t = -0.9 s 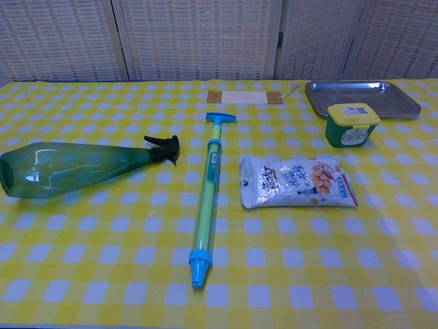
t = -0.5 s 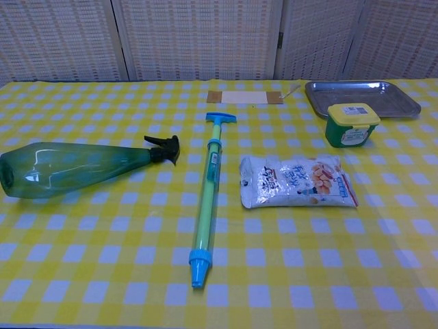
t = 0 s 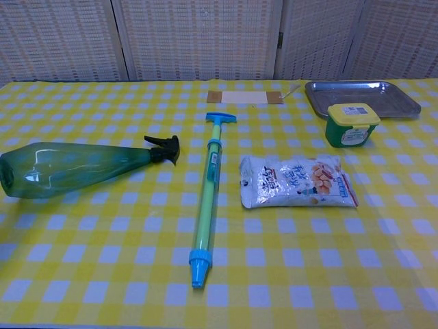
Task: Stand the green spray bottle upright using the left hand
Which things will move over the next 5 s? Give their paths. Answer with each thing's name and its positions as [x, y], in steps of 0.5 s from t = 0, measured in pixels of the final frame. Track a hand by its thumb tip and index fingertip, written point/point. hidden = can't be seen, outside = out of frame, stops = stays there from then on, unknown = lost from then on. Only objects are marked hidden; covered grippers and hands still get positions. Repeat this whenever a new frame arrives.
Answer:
green spray bottle: [82, 165] [82, 165] [82, 165] [82, 165] [82, 165] [82, 165] [82, 165] [78, 165] [72, 160] [73, 120] [86, 76]
left robot hand: outside [45, 151]/[47, 109] [106, 157]/[104, 121] [132, 159]/[130, 127] [144, 162]/[145, 131] [148, 166]/[149, 137] [146, 167]/[145, 144] [142, 165]/[139, 148] [139, 159]/[134, 143] [124, 100]/[116, 86] [65, 17]/[51, 14]

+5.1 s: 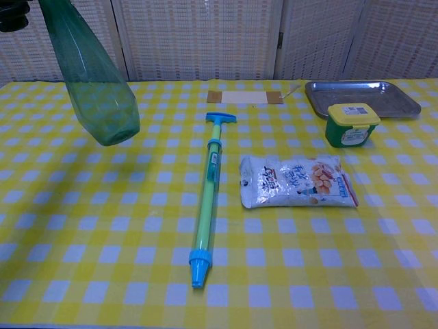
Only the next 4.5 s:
green spray bottle: [89, 67] [35, 75] [27, 97] [35, 108] [41, 114] [40, 114] [36, 114] stops
left robot hand: [53, 0]/[38, 0] [1, 3]/[0, 0] [2, 29]/[0, 24] [16, 48]/[2, 45] [25, 59]/[6, 57] [17, 48]/[1, 46] outside outside outside outside

